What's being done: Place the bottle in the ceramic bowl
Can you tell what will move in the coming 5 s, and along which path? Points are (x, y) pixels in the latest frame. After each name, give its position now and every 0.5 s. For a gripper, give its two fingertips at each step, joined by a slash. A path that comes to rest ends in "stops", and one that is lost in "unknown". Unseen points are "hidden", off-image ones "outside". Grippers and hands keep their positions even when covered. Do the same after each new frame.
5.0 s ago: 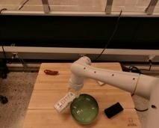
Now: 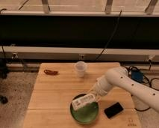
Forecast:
white labeled bottle: (84, 101) (84, 101) (85, 101) (85, 101) (85, 102) (85, 102) (85, 102) (85, 102) (86, 102) (86, 102) (86, 110)
robot's right gripper: (92, 98)/(91, 97) (92, 98)/(91, 97) (92, 98)/(92, 97) (93, 98)/(92, 97) (93, 98)/(92, 98) (93, 99)/(92, 98) (94, 100)/(91, 97) (94, 101)/(90, 96) (98, 105)/(89, 92) (101, 105)/(89, 90) (103, 103)/(90, 87)

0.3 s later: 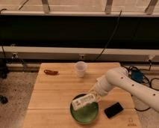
white labeled bottle: (84, 101) (84, 101) (85, 101) (85, 102) (85, 102) (85, 102) (85, 102) (86, 102) (86, 102) (86, 106) (86, 108)
robot's right gripper: (92, 98)/(91, 97) (92, 98)/(92, 97) (93, 98)/(92, 97) (93, 98)/(92, 97) (93, 99)/(92, 98) (93, 99)/(92, 98) (94, 101)/(91, 96) (97, 103)/(90, 94) (101, 105)/(89, 90) (102, 104)/(89, 89) (104, 101)/(91, 86)

